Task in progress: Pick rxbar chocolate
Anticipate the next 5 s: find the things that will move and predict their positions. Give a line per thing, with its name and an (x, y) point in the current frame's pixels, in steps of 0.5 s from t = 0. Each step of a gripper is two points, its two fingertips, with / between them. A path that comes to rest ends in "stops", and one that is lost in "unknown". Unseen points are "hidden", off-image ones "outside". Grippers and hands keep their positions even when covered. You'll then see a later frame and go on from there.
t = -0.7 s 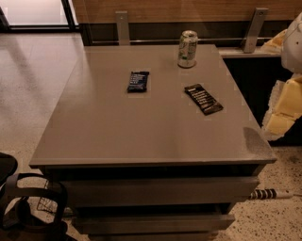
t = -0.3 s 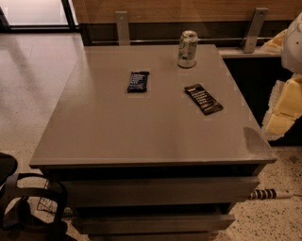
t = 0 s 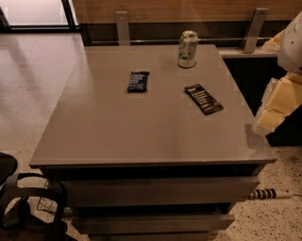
robot gripper: (258, 131)/(263, 48) (239, 120)/(268, 49) (221, 109)/(263, 55) (205, 101)/(254, 62) (193, 95)/(245, 64) (192, 97)/(242, 69) (191, 100)/(239, 74) (189, 105)/(234, 81) (185, 107)/(228, 83) (180, 108)/(223, 82) (178, 108)/(222, 84)

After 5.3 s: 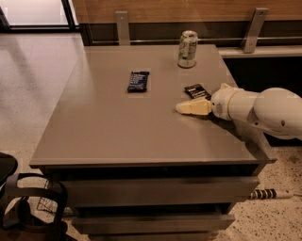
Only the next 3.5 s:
black chocolate rxbar: (203, 99) (203, 99) (203, 99) (203, 99) (201, 98) (199, 90) (196, 82) (194, 77)
robot gripper: (177, 108)/(222, 86) (180, 103)/(217, 86) (183, 98)/(211, 86) (188, 95)/(205, 86) (191, 93)/(202, 87) (189, 86)/(200, 78) (186, 79)/(197, 69) (185, 74)/(195, 64)

